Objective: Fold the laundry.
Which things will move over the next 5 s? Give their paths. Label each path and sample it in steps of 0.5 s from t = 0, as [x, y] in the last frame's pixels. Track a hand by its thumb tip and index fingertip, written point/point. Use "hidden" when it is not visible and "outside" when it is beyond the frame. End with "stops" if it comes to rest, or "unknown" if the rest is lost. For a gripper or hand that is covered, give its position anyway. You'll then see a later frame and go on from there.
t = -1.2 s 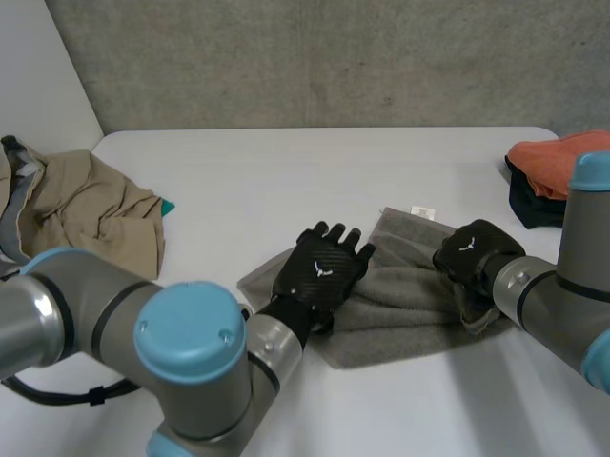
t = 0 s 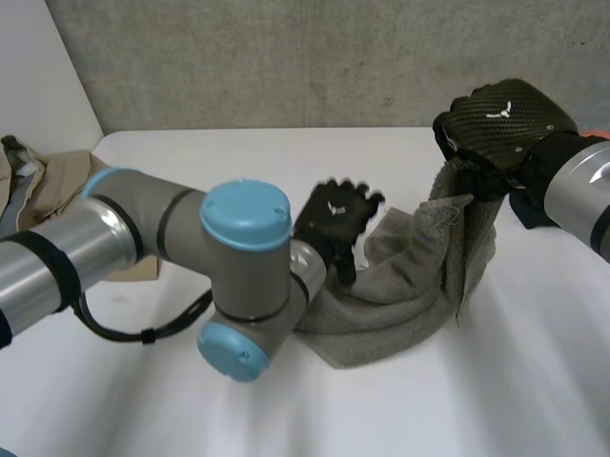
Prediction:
grey towel: [396, 281] [399, 242] [364, 167] [329, 253] [329, 254] [318, 192] [327, 211] [337, 236] [340, 233] stops
left robot hand: [349, 280]/[380, 198] [342, 237]/[353, 206] [259, 146]/[265, 100] [242, 309]/[262, 236] [291, 281]/[312, 257] [254, 204]/[264, 169] [224, 252]/[236, 198] [210, 260]/[224, 202] [202, 236]/[215, 189] [195, 212]/[206, 176] [191, 204]/[201, 174]
right robot hand: [467, 181]/[446, 157] [462, 150]/[438, 126] [461, 127]/[443, 102] [422, 275]/[406, 246] [424, 268]/[407, 238] [410, 185]/[394, 157] [407, 227]/[391, 200] [423, 274]/[406, 244] [442, 286]/[422, 248] [460, 299]/[439, 253] [473, 284]/[451, 243]

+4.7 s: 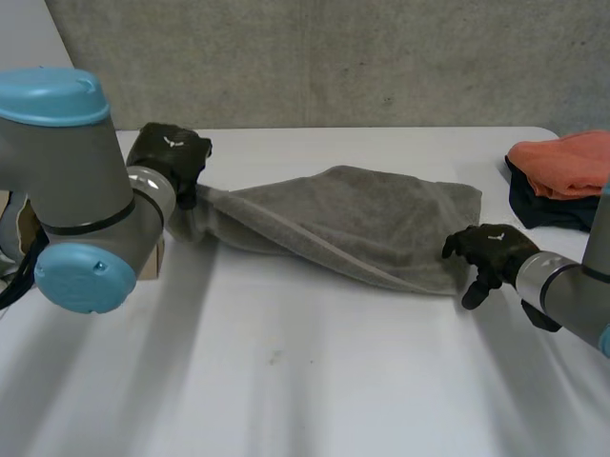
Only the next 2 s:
grey towel: [343, 228] [345, 237] [347, 246] [331, 179] [315, 109]
left robot hand: [192, 202]/[203, 171] [190, 205]/[200, 176] [189, 208]/[197, 181] [175, 172]/[180, 141] [162, 135]/[165, 100]
right robot hand: [468, 304]/[446, 255] [476, 272]/[455, 235] [483, 239]/[464, 214] [474, 180]/[455, 158] [462, 133]/[443, 109]

